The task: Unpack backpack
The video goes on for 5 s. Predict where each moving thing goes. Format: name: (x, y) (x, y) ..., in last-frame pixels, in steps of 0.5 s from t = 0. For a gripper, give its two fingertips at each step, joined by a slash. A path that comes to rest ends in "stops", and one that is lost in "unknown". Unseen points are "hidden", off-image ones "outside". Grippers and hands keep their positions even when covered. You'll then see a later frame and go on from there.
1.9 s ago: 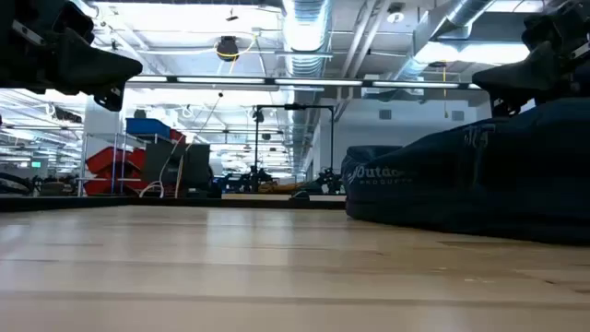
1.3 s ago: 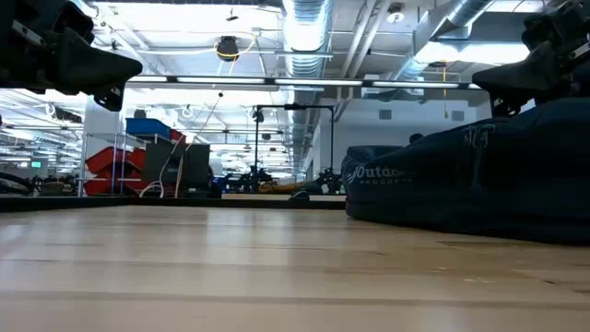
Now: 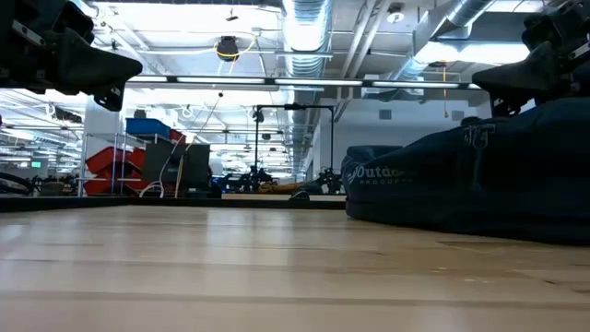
dark navy backpack: (489, 177) (489, 177) (489, 177) (489, 177) (489, 177) (489, 177) (489, 177) (488, 176) (483, 171) (478, 166) (452, 158)
left gripper: (142, 65)/(140, 70) (142, 65)/(140, 70) (142, 65)/(140, 69) outside outside outside outside (382, 31)/(377, 38) (381, 67)/(374, 73) (381, 102)/(372, 108) (360, 120)/(351, 125)

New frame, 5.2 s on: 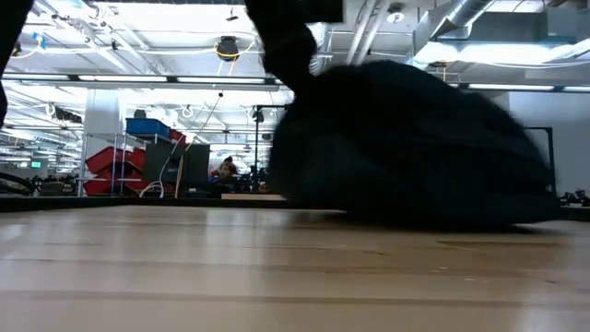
dark navy backpack: (406, 150) (272, 134) (327, 137) (346, 144) (348, 164) (348, 164) (347, 166) (344, 167) stops
left gripper: (319, 100)/(312, 103) (217, 57)/(209, 61) (306, 52)/(297, 64) (313, 43)/(300, 61) (242, 31)/(239, 59) (231, 23)/(227, 34) (220, 24)/(215, 32) (279, 58)/(265, 74) (357, 100)/(330, 126) (372, 127)/(345, 147) (380, 125)/(363, 136)
right gripper: outside outside outside outside outside (408, 65)/(446, 70) (433, 96)/(473, 103) (427, 112)/(452, 118) (412, 123)/(419, 125) (413, 113)/(420, 115) (412, 110)/(420, 112)

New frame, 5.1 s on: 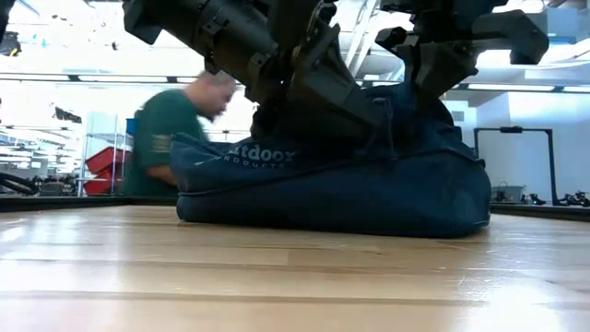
dark navy backpack: (341, 168) (341, 168) (341, 168) (341, 168) (341, 168) (341, 168) (341, 168) (341, 167) (342, 164) (354, 161) (367, 154)
left gripper: (382, 125)/(367, 134) (359, 122)/(352, 128) (319, 108)/(311, 118) (358, 116)/(338, 136) (377, 110)/(344, 145) (384, 139)/(360, 162) (357, 138)/(349, 146) (276, 130)/(271, 135) (204, 144)/(197, 147) (231, 115)/(224, 118) (251, 85)/(243, 89)
right gripper: (412, 110)/(419, 112) (413, 110)/(421, 112) (417, 110)/(425, 112) (416, 110)/(423, 111) (414, 109)/(422, 111) (413, 109)/(420, 111) (413, 109)/(421, 110) (418, 110)/(425, 112) (431, 105)/(439, 107) (437, 46)/(444, 48) (423, 17)/(430, 19)

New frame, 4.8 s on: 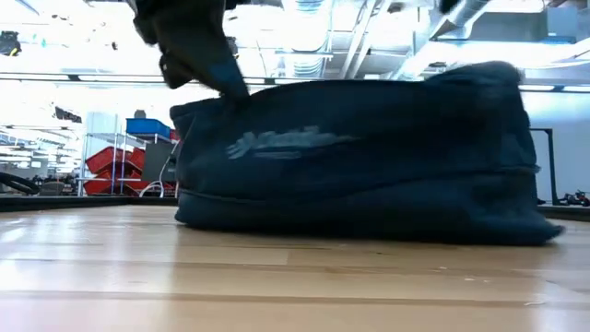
dark navy backpack: (361, 159) (374, 147) (387, 136) (398, 136) (409, 137) (419, 138) (429, 131) (429, 129) (431, 122) (442, 131) (439, 133)
left gripper: (248, 97)/(241, 101) (256, 68)/(247, 71) (265, 39)/(254, 41) (250, 37)/(241, 40) (236, 35)/(228, 39) (221, 33)/(216, 38) (241, 60)/(235, 67) (276, 5)/(270, 11) (289, 6)/(282, 12) outside outside
right gripper: (441, 11)/(447, 13) (396, 26)/(403, 28) (350, 41)/(360, 43) (381, 45)/(390, 47) (412, 49)/(421, 51) (442, 53)/(452, 55) (484, 20)/(493, 22) outside outside outside outside

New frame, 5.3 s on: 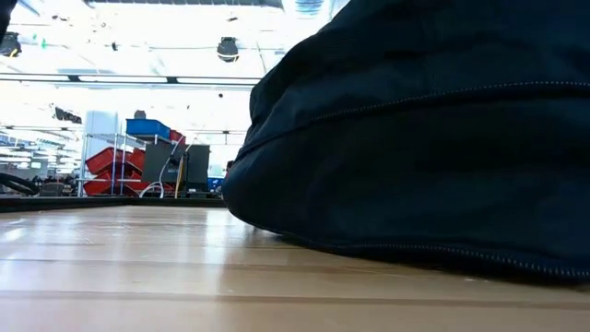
dark navy backpack: (438, 134) (437, 138) (445, 139) (454, 141) (459, 143) (468, 141) (478, 140) (479, 140) (497, 142) (510, 151) (515, 160)
left gripper: outside outside (306, 43)/(290, 53) (266, 94)/(259, 98) (278, 88)/(269, 94) outside (312, 1)/(306, 4) outside (337, 25)/(330, 29) outside outside

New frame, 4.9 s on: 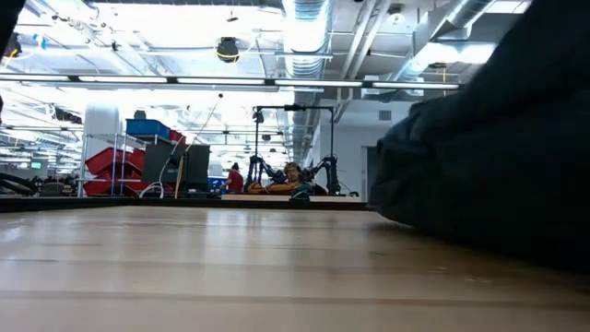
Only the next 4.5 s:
dark navy backpack: (516, 161) (512, 159) (512, 167) (511, 169) (509, 165) (509, 165) (509, 166) (509, 168) (509, 172) (509, 176)
left gripper: outside (414, 21)/(396, 30) (421, 92)/(402, 115) (411, 113)/(390, 128) (339, 120)/(331, 125) (340, 109)/(331, 114) (358, 92)/(347, 102) (369, 107)/(355, 117) (374, 142)/(359, 151) (379, 177)/(362, 185)

